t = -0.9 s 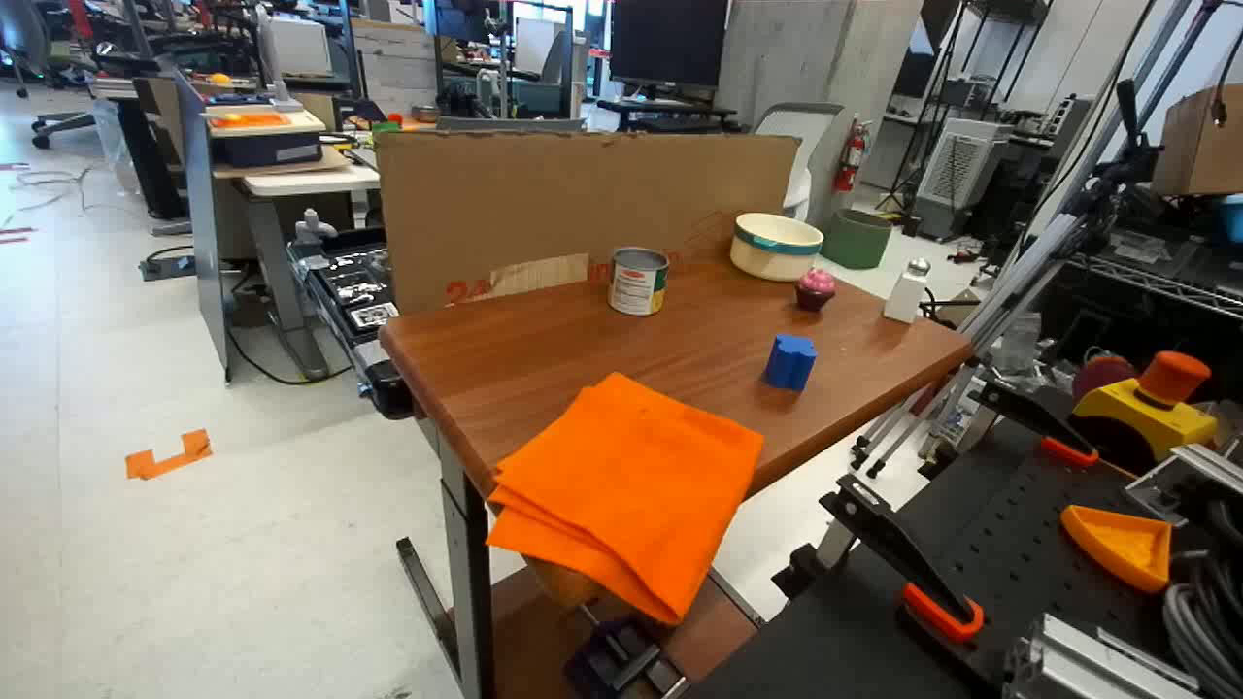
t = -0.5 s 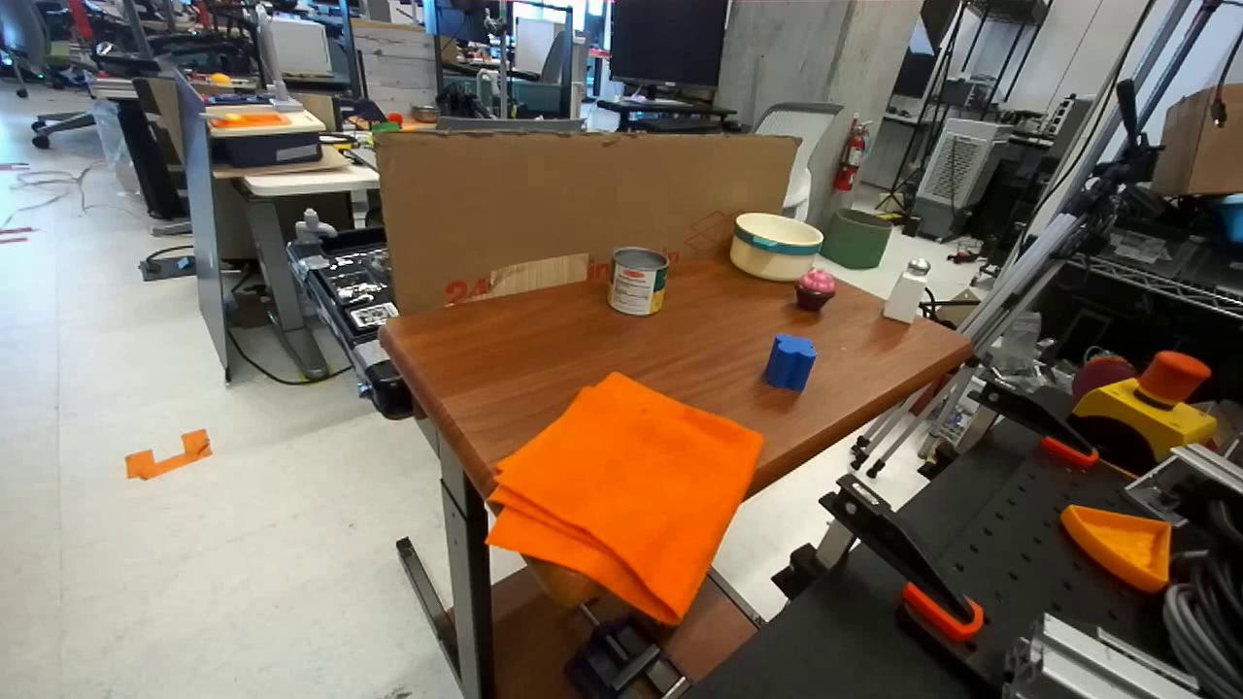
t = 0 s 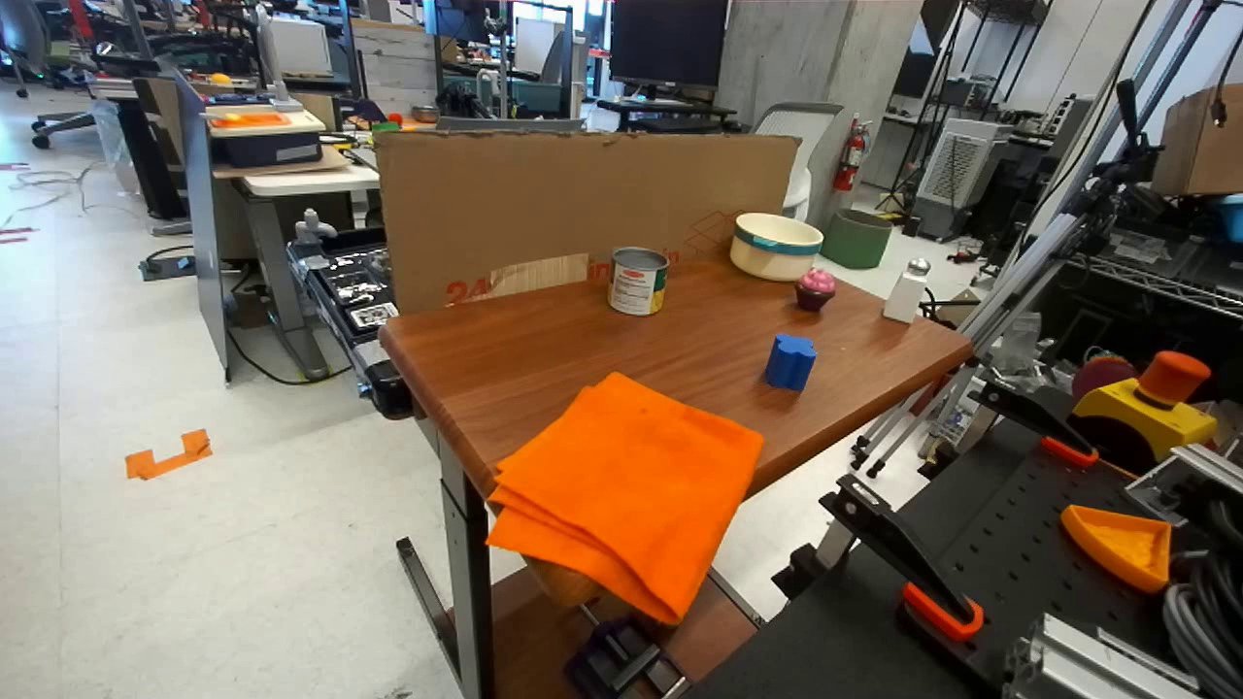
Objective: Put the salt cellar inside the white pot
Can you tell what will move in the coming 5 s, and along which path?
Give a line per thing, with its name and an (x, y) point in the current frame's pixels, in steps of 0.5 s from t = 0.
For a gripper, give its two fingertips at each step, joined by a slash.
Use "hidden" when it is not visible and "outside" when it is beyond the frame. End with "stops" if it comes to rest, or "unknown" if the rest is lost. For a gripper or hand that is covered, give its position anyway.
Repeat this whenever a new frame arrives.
white salt shaker: (907, 293) (907, 293) (907, 293) (907, 293) (907, 293) (907, 293) (907, 293) (907, 293) (907, 293) (896, 281) (858, 161)
gripper: outside outside outside (1032, 37)/(967, 44) (993, 123)/(933, 124) (987, 201)/(933, 204) (957, 227)/(906, 233) (938, 251)/(890, 259) (928, 282)/(894, 294) (917, 286)/(900, 293) (883, 164)/(864, 167)

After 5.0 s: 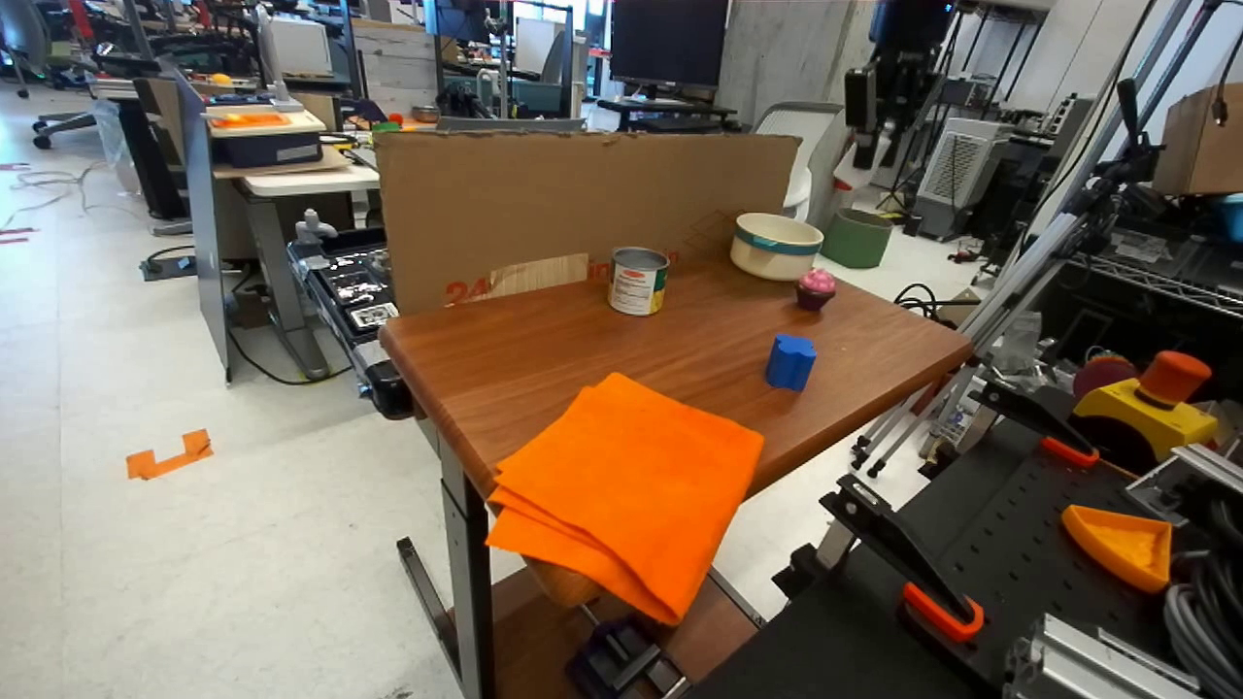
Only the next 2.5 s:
white salt shaker: (858, 161) (833, 121) (808, 164) (785, 210) (784, 219) (783, 227)
gripper: (883, 164)/(864, 167) (854, 122)/(835, 124) (824, 171)/(806, 174) (804, 209)/(786, 213) (806, 238)/(787, 243) (808, 238)/(780, 245)

